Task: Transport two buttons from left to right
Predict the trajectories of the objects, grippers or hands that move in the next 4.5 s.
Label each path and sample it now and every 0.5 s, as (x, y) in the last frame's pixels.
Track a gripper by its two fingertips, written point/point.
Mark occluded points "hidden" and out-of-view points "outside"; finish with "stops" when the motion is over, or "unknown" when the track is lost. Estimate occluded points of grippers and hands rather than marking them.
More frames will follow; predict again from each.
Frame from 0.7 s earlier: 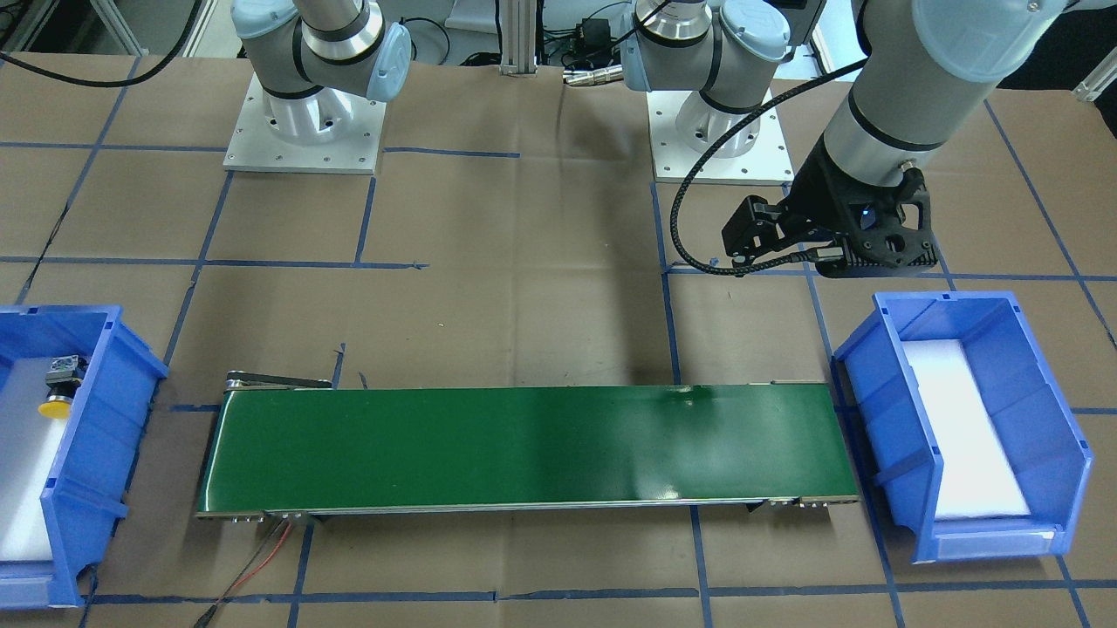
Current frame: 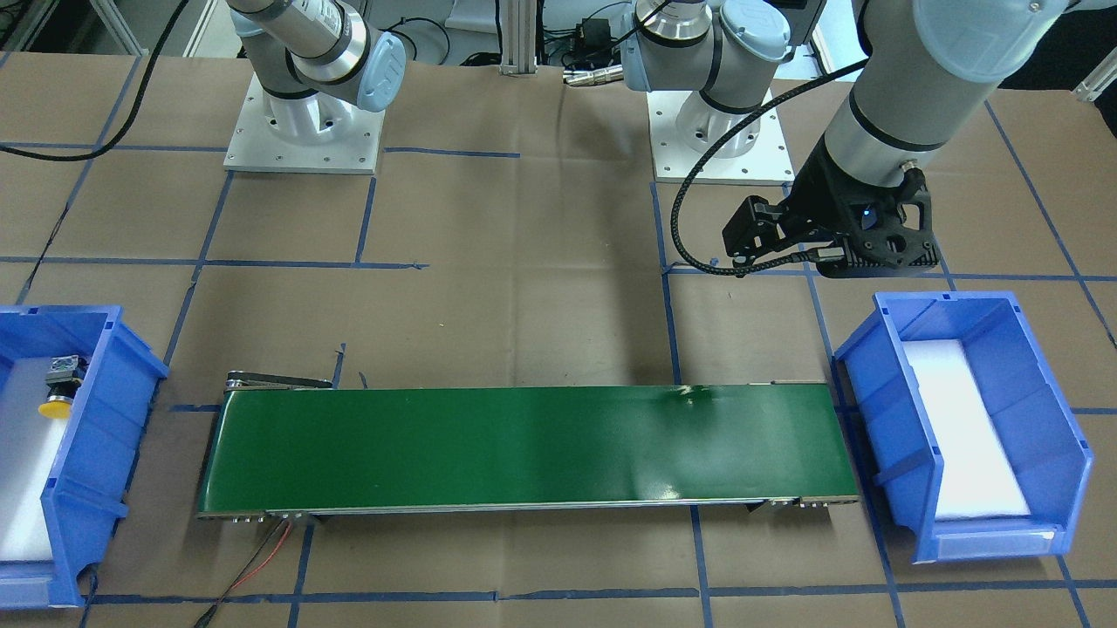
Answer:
robot's right gripper: outside (13, 488)/outside (33, 483)/outside (41, 479)/(3, 484) (36, 474)/outside outside (113, 317)/(13, 306) (303, 252)/(215, 241) (323, 242)/(237, 232) (323, 240)/(237, 230)

